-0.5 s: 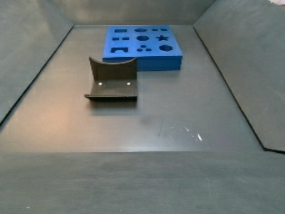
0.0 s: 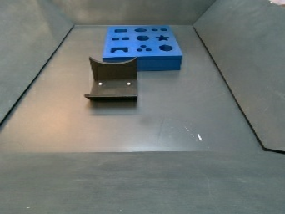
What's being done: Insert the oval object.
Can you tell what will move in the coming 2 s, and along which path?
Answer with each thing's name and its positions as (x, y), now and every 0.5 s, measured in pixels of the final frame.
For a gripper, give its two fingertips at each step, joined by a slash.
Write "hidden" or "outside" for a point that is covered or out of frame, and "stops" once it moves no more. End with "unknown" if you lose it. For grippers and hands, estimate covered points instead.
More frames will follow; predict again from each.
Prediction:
light blue oval peg: hidden (154, 2) (152, 6) (152, 10) (142, 14)
robot gripper: outside outside outside (155, 8)/(149, 4) (142, 15)/(142, 11)

